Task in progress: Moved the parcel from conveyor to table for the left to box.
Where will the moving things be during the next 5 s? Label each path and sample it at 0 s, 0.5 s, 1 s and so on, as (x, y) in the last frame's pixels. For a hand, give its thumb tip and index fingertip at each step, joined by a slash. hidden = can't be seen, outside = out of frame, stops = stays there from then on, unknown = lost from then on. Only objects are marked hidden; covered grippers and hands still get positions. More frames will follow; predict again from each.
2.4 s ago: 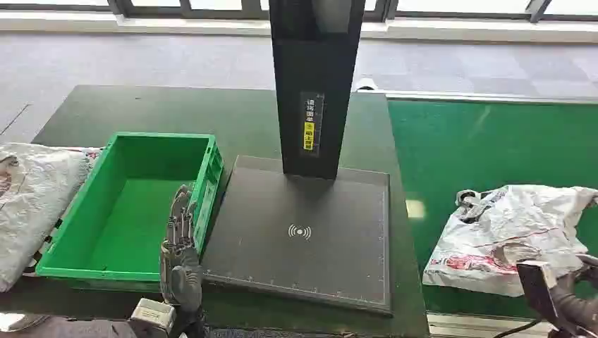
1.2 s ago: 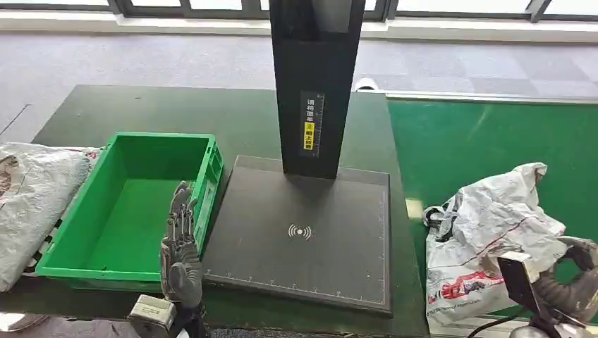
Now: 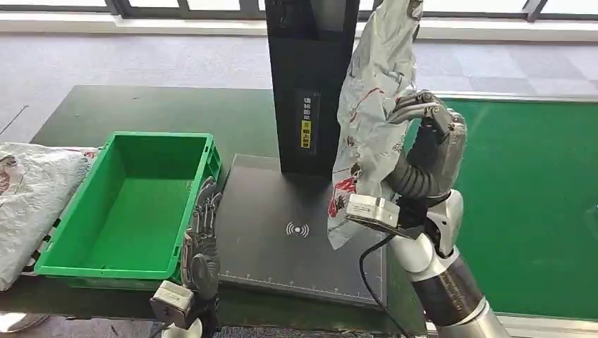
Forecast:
crumpled white SF Express parcel bag: (375, 121) (351, 154) (328, 186) (305, 208) (283, 216) (270, 220) (272, 220) (269, 220) stops
white parcel bag with red print and dark strip: hidden hidden hidden (591, 216) (589, 220) (588, 223) (586, 227) (584, 231) (584, 237) (583, 242) (581, 247)
left robot hand: (198, 258)/(209, 177) (204, 255)/(215, 178) (210, 252)/(222, 178) (193, 252)/(198, 179) (144, 256)/(130, 180) (81, 275)/(34, 185) (155, 269)/(101, 175) (297, 258)/(275, 195) (290, 249)/(279, 206) (283, 240)/(282, 218) (280, 236)/(283, 221)
right robot hand: (389, 170)/(388, 119) (356, 179)/(351, 141) (324, 189)/(314, 164) (303, 192)/(293, 167) (301, 188)/(297, 142) (313, 189)/(310, 131) (355, 233)/(376, 137) (405, 324)/(466, 182) (400, 310)/(481, 177) (395, 296)/(496, 171) (391, 289)/(501, 168)

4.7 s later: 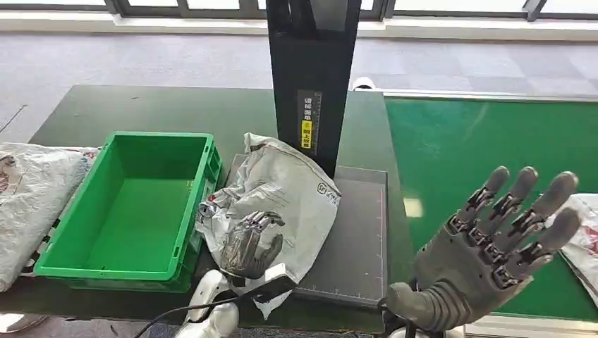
crumpled white SF Express parcel bag: (267, 218) (267, 218) (267, 218) (267, 219) (269, 221) (272, 222) (276, 224) (277, 225) (258, 214) (182, 164) (112, 121)
white parcel bag with red print and dark strip: (583, 245) (580, 248) (577, 252) (572, 254) (567, 255) (562, 255) (558, 255) (553, 255) (548, 255) (541, 255) (534, 255)
left robot hand: (280, 236)/(283, 222) (279, 236)/(283, 220) (278, 236)/(282, 218) (272, 232)/(255, 192) (275, 240)/(258, 190) (279, 244)/(269, 200) (281, 239)/(272, 208) (282, 235)/(272, 213) (263, 227)/(248, 207) (186, 190)/(157, 177) (119, 148)/(79, 138)
right robot hand: (392, 290)/(503, 169) (390, 289)/(499, 168) (387, 287)/(496, 166) (385, 291)/(497, 170) (385, 292)/(498, 170) (387, 292)/(498, 170) (389, 293)/(499, 172) (392, 294)/(500, 173) (392, 294)/(499, 173) (392, 297)/(500, 177) (396, 309)/(508, 187)

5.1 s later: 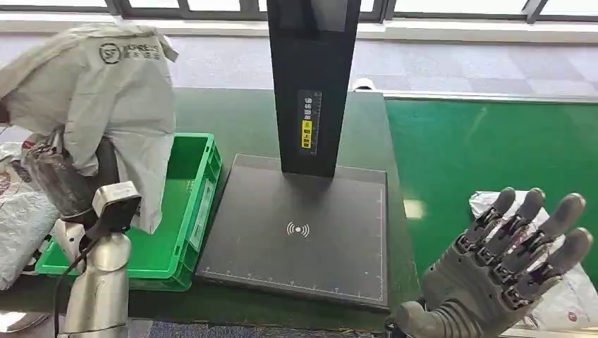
crumpled white SF Express parcel bag: (98, 112) (123, 146) (133, 166) (133, 167) (153, 182) (174, 196) stops
white parcel bag with red print and dark strip: (533, 255) (523, 255) (519, 255) (512, 255) (506, 255) (500, 255) (493, 255) (486, 254) (477, 254) (473, 255) (468, 254)
left robot hand: (106, 140)/(64, 131) (138, 151)/(114, 137) (144, 165)/(124, 149) (145, 167)/(108, 152) (139, 181)/(86, 147) (133, 194)/(64, 141) (55, 268)/(31, 182) (80, 294)/(89, 188) (84, 296)/(98, 188) (87, 296)/(103, 187) (88, 294)/(102, 186)
right robot hand: (397, 312)/(509, 190) (402, 309)/(503, 184) (394, 300)/(491, 179) (387, 298)/(477, 179) (373, 308)/(455, 198) (360, 318)/(433, 218) (412, 269)/(485, 213) (438, 253)/(501, 220) (456, 278)/(519, 261) (469, 290)/(533, 288) (473, 295)/(522, 291)

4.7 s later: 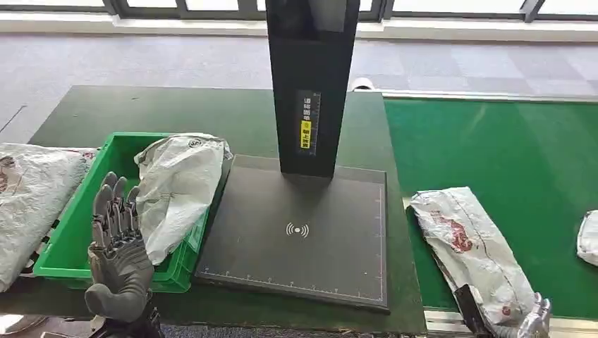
white parcel bag with red print and dark strip: (473, 255) (465, 253) (463, 248) (488, 248) (565, 238) (464, 201) (389, 210) (330, 225) (283, 237) stops
white woven parcel bag with reddish mark: (591, 240) (587, 241) (585, 242) (583, 245) (581, 247) (580, 249) (578, 250) (575, 251) (572, 252) (569, 254) (567, 256)
left robot hand: (89, 295)/(104, 187) (87, 293)/(101, 186) (90, 293)/(103, 190) (111, 281)/(123, 182) (142, 264)/(155, 174) (103, 292)/(119, 195) (104, 289)/(120, 192) (115, 275)/(128, 182) (124, 263)/(136, 174) (128, 258)/(139, 171) (169, 254)/(167, 163)
right robot hand: (474, 291)/(537, 294) (472, 298)/(512, 289) (485, 295)/(510, 291) (487, 297)/(510, 292) outside (507, 275)/(544, 270) (441, 262)/(467, 245) (384, 261)/(404, 232) (340, 261)/(355, 221) (349, 263)/(366, 213) (361, 270)/(423, 214)

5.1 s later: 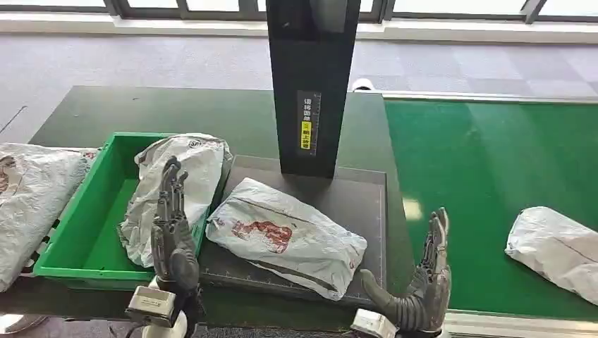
white parcel bag with red print and dark strip: (284, 239) (284, 239) (284, 239) (286, 229) (276, 216) (257, 211) (239, 206) (221, 207) (207, 201) (131, 51) (67, 99)
white woven parcel bag with reddish mark: (566, 256) (563, 258) (561, 260) (559, 260) (553, 260) (547, 260) (541, 260) (535, 260) (531, 260) (523, 260) (517, 260)
left robot hand: (178, 253)/(173, 162) (309, 283)/(297, 210) (309, 288)/(320, 233) (316, 275)/(326, 222) (305, 252)/(308, 237) (263, 249)/(270, 231) (221, 246)/(232, 224) (193, 252)/(206, 228) (178, 252)/(190, 225) (134, 56)/(119, 32) (121, 64)/(107, 51)
right robot hand: (363, 272)/(435, 214) (405, 292)/(496, 227) (413, 297)/(521, 226) (413, 267)/(529, 195) (406, 261)/(516, 190) (406, 267)/(514, 196) (406, 272)/(512, 202) (407, 275)/(513, 204) (409, 275)/(514, 204) (413, 277)/(513, 208) (411, 275)/(505, 198)

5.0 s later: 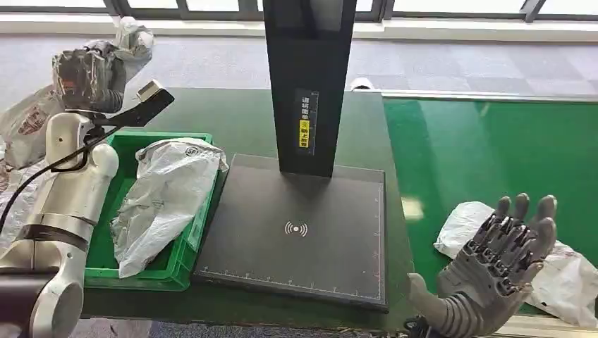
white parcel bag with red print and dark strip: (67, 99) (65, 168) (79, 177) (87, 180) (94, 182) stops
white woven parcel bag with reddish mark: (517, 260) (510, 260) (505, 260) (497, 259) (491, 258) (489, 258) (486, 257) stops
left robot hand: (121, 64)/(107, 51) (142, 138)/(129, 115) (148, 143)/(126, 124) (135, 140)/(97, 100) (118, 146)/(72, 87) (86, 187)/(62, 118) (54, 229)/(52, 149) (27, 264)/(41, 176) (17, 269)/(31, 180) (20, 272)/(33, 183) (29, 280)/(41, 194)
right robot hand: (411, 275)/(505, 198) (407, 281)/(494, 202) (403, 282)/(489, 204) (395, 288)/(481, 209) (395, 291)/(480, 215) (423, 283)/(501, 224) (450, 275)/(523, 233) (472, 271)/(542, 245) (477, 283)/(550, 266) (490, 294)/(558, 283) (497, 298)/(565, 283)

